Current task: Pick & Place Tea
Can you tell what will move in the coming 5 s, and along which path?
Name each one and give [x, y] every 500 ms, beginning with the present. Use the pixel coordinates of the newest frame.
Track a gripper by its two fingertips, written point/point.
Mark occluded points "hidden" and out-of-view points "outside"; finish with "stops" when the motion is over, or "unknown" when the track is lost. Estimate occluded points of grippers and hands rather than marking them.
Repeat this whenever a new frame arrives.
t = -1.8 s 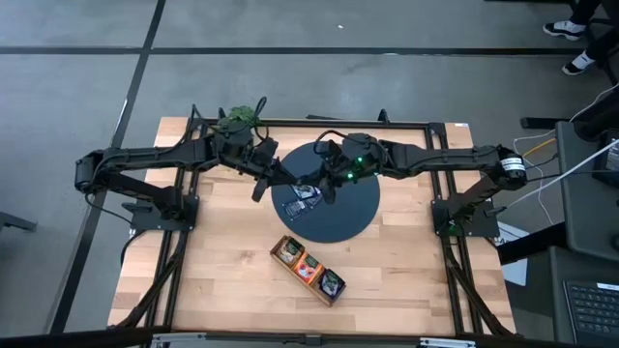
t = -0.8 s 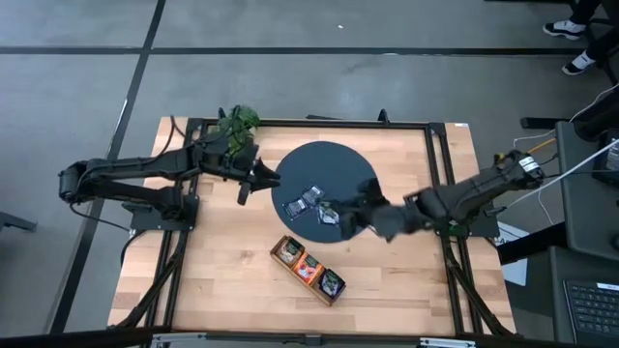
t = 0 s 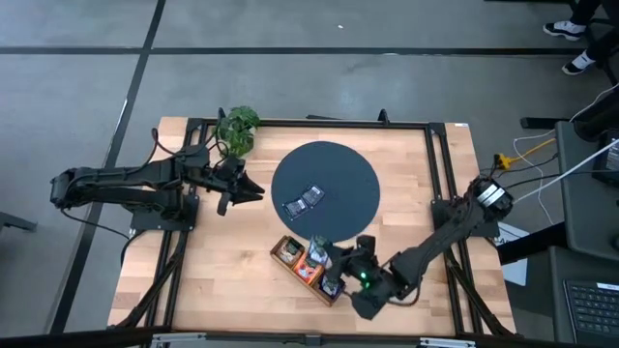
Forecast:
dark tea packet: [319, 251] [324, 260] [329, 268] [330, 274] [330, 277] stops
robot's right gripper: [324, 244]/[324, 244] [335, 268]/[335, 268] [336, 271]/[336, 271] [333, 267]/[333, 267] [332, 272]/[335, 270] [333, 271]/[339, 269] [333, 270]/[338, 268] [334, 268]/[339, 265] [334, 261]/[339, 257] [334, 265]/[339, 262] [335, 271]/[339, 267]

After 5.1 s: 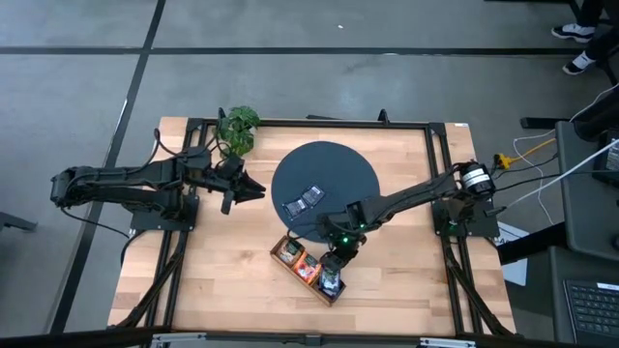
robot's right gripper: [334, 272]/[338, 268] [336, 273]/[336, 272] [336, 272]/[336, 272] [338, 276]/[339, 276] [338, 275]/[339, 275] [339, 276]/[339, 276] [339, 278]/[339, 278] [334, 286]/[340, 282] [336, 280]/[342, 277] stops

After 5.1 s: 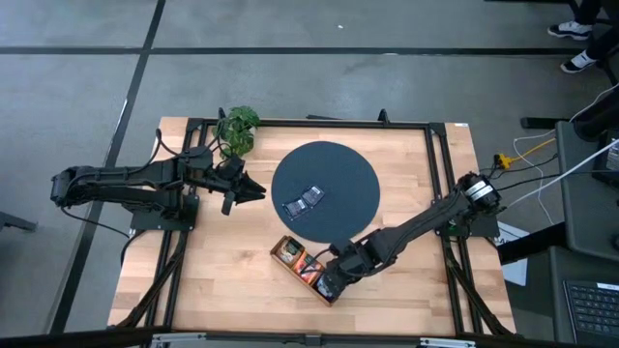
robot's right gripper: [340, 277]/[344, 274] [339, 277]/[342, 274] [339, 279]/[342, 277] [340, 278]/[340, 277] [342, 280]/[343, 280] [342, 277]/[342, 277] [341, 278]/[341, 278] [339, 285]/[346, 281] [334, 268]/[339, 266] [335, 274]/[335, 274] [328, 272]/[328, 272]

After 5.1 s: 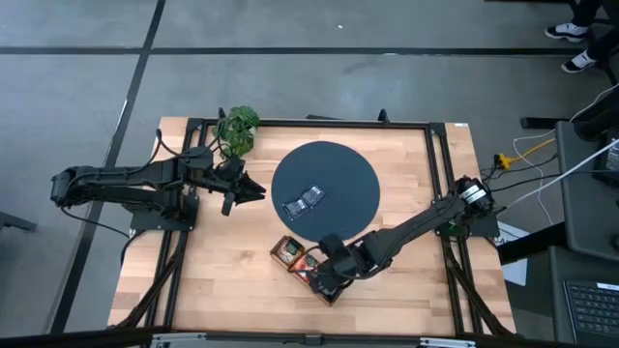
robot's left gripper: [266, 192]/[265, 197] [265, 193]/[264, 198] [265, 193]/[264, 198] [262, 201]/[261, 206] [283, 207]/[284, 210] [289, 198]/[290, 199] [290, 197]/[290, 197] [288, 201]/[288, 201] [286, 207]/[286, 207] stops
robot's right gripper: [323, 275]/[323, 274] [314, 307]/[314, 307] [328, 290]/[328, 290] [328, 255]/[328, 255] [337, 227]/[337, 227] [331, 208]/[332, 207] [324, 195]/[326, 193] [316, 199]/[317, 198] [310, 205]/[311, 204] [313, 207]/[316, 206] [313, 211]/[316, 211]

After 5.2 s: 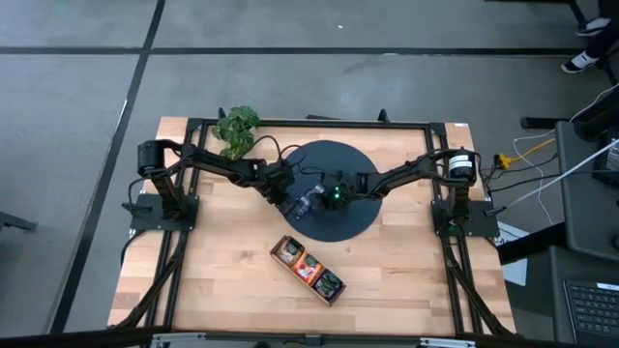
dark tea packet: [301, 207] [300, 206] [299, 206] [298, 205] hidden [284, 138] [281, 139] [278, 136] [276, 135] [276, 136] [276, 142]
robot's left gripper: [289, 207]/[289, 207] [290, 208]/[290, 208] [288, 208]/[289, 209] [280, 194]/[282, 196] [267, 157]/[272, 153] [277, 134]/[279, 127] [274, 136]/[277, 130] [275, 135]/[277, 129] [277, 130]/[278, 127] stops
robot's right gripper: [309, 209]/[312, 209] [304, 203]/[307, 203] [305, 204]/[306, 204] [299, 205]/[299, 205] [297, 160]/[297, 159] [288, 140]/[288, 140] [288, 139]/[288, 139] [284, 136]/[284, 136] [282, 137]/[282, 137] [282, 141]/[282, 138] [280, 168]/[284, 158]

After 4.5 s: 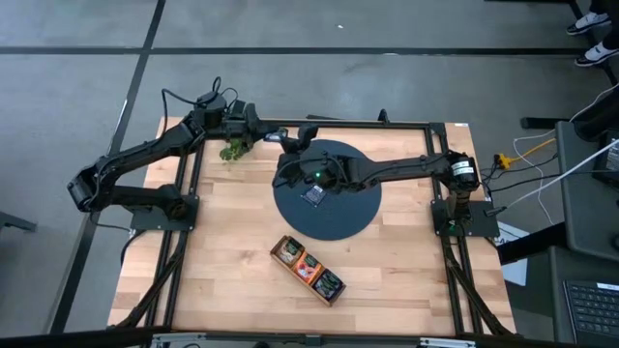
dark tea packet: [276, 135] [276, 140] [279, 165] [272, 170] [274, 173] [277, 175] [287, 194] [300, 219] [311, 246] [323, 273] [328, 283]
robot's left gripper: [278, 129]/[278, 129] [278, 131]/[278, 131] [287, 156]/[287, 156] [277, 163]/[277, 163] [282, 166]/[282, 166] [282, 166]/[282, 167] [278, 172]/[277, 176] [270, 182]/[269, 186] stops
robot's right gripper: [282, 140]/[282, 137] [279, 167]/[283, 157] [283, 180]/[286, 172] [288, 176]/[292, 168] [285, 174]/[287, 169] [287, 173]/[287, 173] [295, 201]/[295, 201] [308, 218]/[308, 218] [318, 255]/[318, 255] [333, 283]/[333, 283] [335, 286]/[335, 286]

